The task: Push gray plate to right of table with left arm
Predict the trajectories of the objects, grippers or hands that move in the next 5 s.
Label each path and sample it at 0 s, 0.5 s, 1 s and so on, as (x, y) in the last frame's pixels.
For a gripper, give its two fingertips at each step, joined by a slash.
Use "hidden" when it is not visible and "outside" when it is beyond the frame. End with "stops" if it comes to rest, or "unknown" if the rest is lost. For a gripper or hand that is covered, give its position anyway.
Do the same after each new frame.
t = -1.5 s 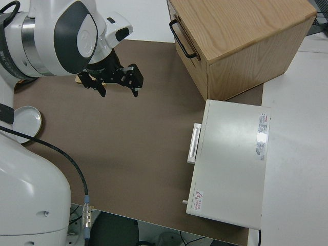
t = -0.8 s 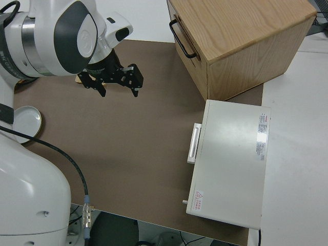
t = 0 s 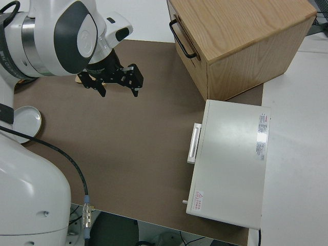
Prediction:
gray plate: (23, 125) (23, 125) (23, 125) (23, 125) (23, 125) (23, 125) (24, 125) (25, 126) (34, 126) (43, 126) (54, 127)
left gripper: outside outside outside (5, 117)/(2, 126) (10, 119)/(5, 127) (11, 121)/(9, 126) (13, 122)/(11, 125) (16, 122)/(14, 125) (23, 123)/(21, 125) (31, 124)/(29, 126) (41, 126)/(39, 128)

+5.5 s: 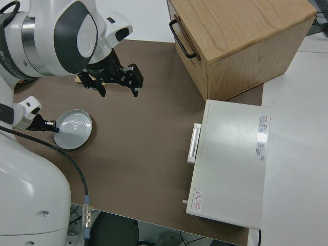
gray plate: (73, 129) (91, 133) (109, 138) (126, 141) stops
left gripper: (59, 130)/(57, 131) (76, 135)/(74, 136) (93, 140)/(91, 141) (109, 144)/(107, 146) (114, 142)/(103, 147) (105, 136)/(89, 142) (80, 127)/(63, 130) (55, 118)/(36, 118) outside outside outside

